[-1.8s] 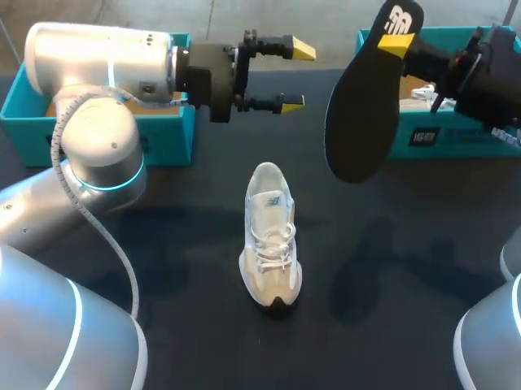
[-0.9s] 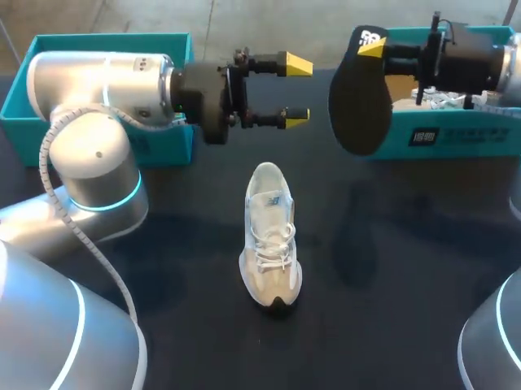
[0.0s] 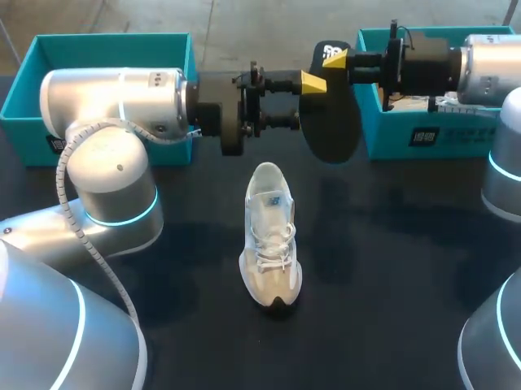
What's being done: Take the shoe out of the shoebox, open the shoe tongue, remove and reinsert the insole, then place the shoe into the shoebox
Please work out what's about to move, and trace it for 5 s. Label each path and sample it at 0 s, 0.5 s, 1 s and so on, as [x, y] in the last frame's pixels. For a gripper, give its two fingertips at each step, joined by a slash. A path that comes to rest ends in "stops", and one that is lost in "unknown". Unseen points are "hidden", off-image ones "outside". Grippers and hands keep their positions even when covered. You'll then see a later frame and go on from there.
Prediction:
black and blue insole: [331, 104] [328, 102] [319, 96] [301, 92] [297, 92] [297, 92] [295, 92] [291, 94] [287, 91] [287, 89] [284, 97]
robot's left gripper: [326, 88]/[323, 113] [325, 105]/[325, 108] [316, 98]/[316, 101] [293, 94]/[293, 97] [293, 94]/[293, 97] [293, 94]/[293, 97] [295, 96]/[295, 99] [289, 90]/[288, 94] [282, 87]/[282, 91] stops
robot's right gripper: [323, 65]/[323, 67] [320, 66]/[320, 67] [329, 58]/[328, 84] [372, 73]/[368, 112] [388, 73]/[382, 111] [393, 76]/[388, 115] stops

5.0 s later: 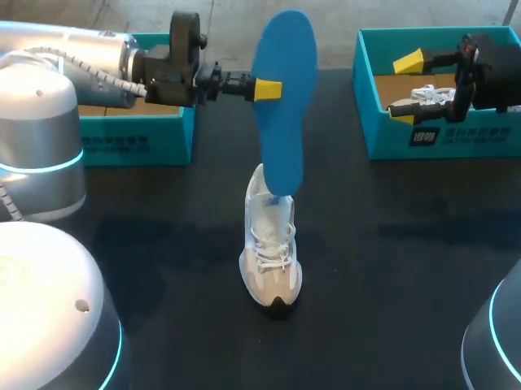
black and blue insole: [284, 97] [281, 119] [283, 134] [285, 140] stops
robot's left gripper: [280, 87]/[280, 88] [274, 91]/[274, 90] [280, 112]/[280, 110] stops
robot's right gripper: [394, 72]/[389, 111] [394, 72]/[390, 111] [394, 72]/[390, 111] [394, 72]/[390, 111] [373, 70]/[378, 108] [337, 55]/[360, 96] [328, 53]/[361, 91] [314, 60]/[358, 84] [284, 60]/[339, 74] [272, 66]/[331, 69] [258, 73]/[319, 72]

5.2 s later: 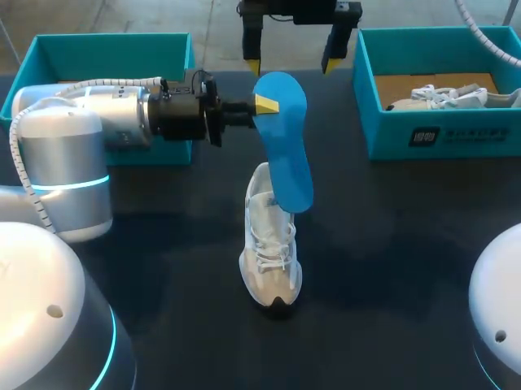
robot's right gripper: [259, 73]/[320, 72] [260, 73]/[321, 72] [260, 74]/[321, 73] [260, 74]/[321, 72] [279, 74]/[339, 72] [307, 72]/[365, 72] [328, 66]/[380, 71] [350, 65]/[392, 79] [361, 73]/[384, 96] [365, 90]/[374, 119] [364, 98]/[371, 128]

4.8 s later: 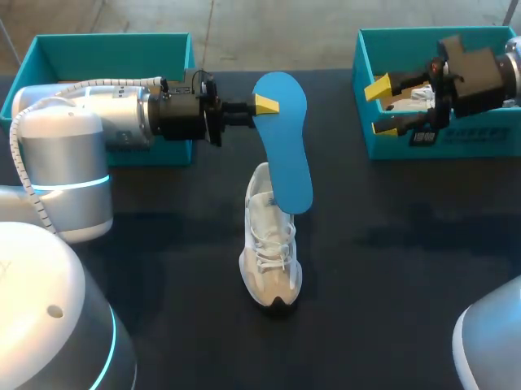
black and blue insole: [285, 141] [285, 141] [282, 137] [274, 116] [274, 96] [272, 90] [272, 91] [274, 95] [273, 93] [279, 92] [292, 93]
robot's left gripper: [278, 110]/[278, 107] [278, 110]/[278, 107] [276, 108]/[276, 106] [272, 98]/[272, 97] [270, 88]/[270, 89] [271, 94]/[271, 96] [269, 95]/[268, 98] [269, 96]/[269, 99] [269, 99]/[269, 102] [275, 100]/[275, 102] [291, 104]/[291, 106]
robot's right gripper: [366, 98]/[373, 128] [363, 97]/[370, 127] [363, 97]/[370, 127] [364, 97]/[370, 127] [363, 97]/[370, 127] [363, 97]/[370, 127] [363, 97]/[370, 127] [363, 97]/[370, 127] [363, 97]/[370, 127] [358, 91]/[364, 122] [337, 91]/[342, 121]

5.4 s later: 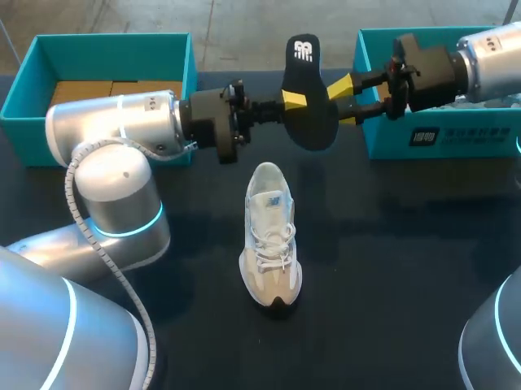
black and blue insole: [308, 95] [311, 93] [314, 93] [314, 94] [314, 94] [323, 91] [325, 73] [317, 57] [315, 54] [311, 58] [302, 67]
robot's left gripper: [306, 102]/[306, 104] [310, 99]/[310, 102] [314, 99]/[314, 101] [312, 99]/[312, 102] [311, 100]/[311, 103] [296, 90]/[293, 114] [264, 85]/[257, 126] [246, 82]/[237, 129] [246, 82]/[237, 129] [242, 90]/[231, 137] [218, 123]/[199, 166]
robot's right gripper: [328, 96]/[331, 116] [319, 104]/[320, 115] [317, 108]/[317, 115] [316, 108]/[316, 114] [316, 110]/[316, 111] [327, 108]/[328, 109] [331, 100]/[331, 101] [322, 84]/[323, 84] [321, 86]/[322, 86] [322, 86]/[322, 86] [316, 99]/[316, 98]

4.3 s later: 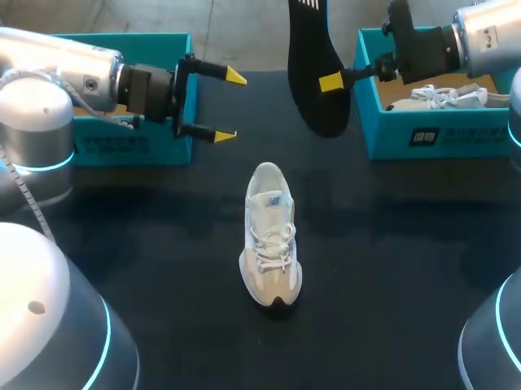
black and blue insole: [315, 54] [306, 63] [296, 73] [288, 82] [280, 90] [273, 98] [268, 111] [264, 117] [261, 122] [261, 123] [263, 127]
robot's left gripper: [245, 84]/[236, 130] [228, 110]/[212, 156] [216, 140]/[198, 183] [211, 161]/[195, 201] [215, 169]/[205, 208] [220, 182]/[214, 220] [232, 183]/[230, 221] [231, 171]/[226, 209] stops
robot's right gripper: [321, 86]/[322, 86] [321, 93]/[321, 92] [306, 108]/[306, 107] [292, 113]/[292, 112] [292, 114]/[292, 114] [278, 132]/[278, 131] [271, 145]/[271, 145] [269, 150]/[268, 150] [263, 153]/[263, 153] stops

